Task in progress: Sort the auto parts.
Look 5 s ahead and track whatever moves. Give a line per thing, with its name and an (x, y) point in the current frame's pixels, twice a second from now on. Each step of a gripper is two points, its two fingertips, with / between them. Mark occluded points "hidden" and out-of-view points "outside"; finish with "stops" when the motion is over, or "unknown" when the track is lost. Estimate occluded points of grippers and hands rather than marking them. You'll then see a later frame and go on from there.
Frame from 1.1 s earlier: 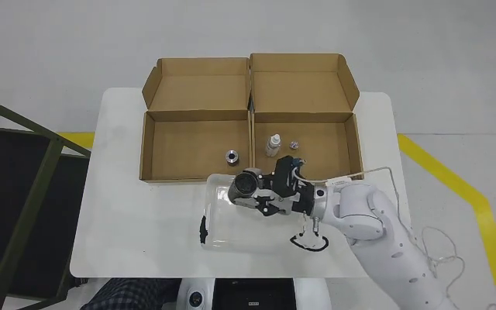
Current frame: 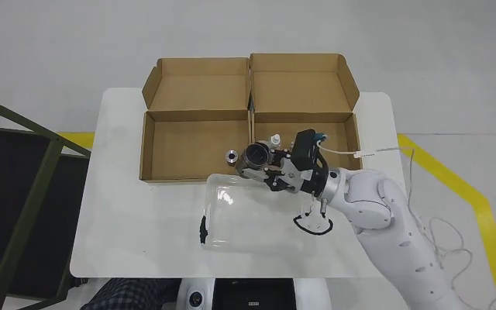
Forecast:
dark metal cylindrical sleeve: (253, 158) (237, 147) (225, 138) (227, 137) (230, 139) stops
robot's right gripper: (243, 171)/(252, 149) (222, 163)/(233, 143) (214, 147)/(227, 129) (216, 140)/(230, 125) (218, 139)/(232, 125) (219, 143)/(234, 127) (208, 147)/(233, 118) (206, 164)/(240, 118) (248, 175)/(285, 129) (299, 179)/(341, 140) (338, 188)/(386, 158)

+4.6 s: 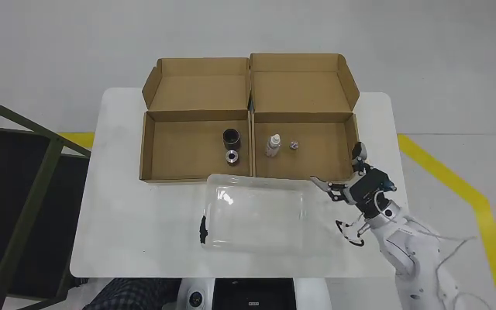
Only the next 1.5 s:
robot's right gripper: (308, 179)/(352, 143) (343, 190)/(391, 162) (347, 193)/(394, 165) unknown

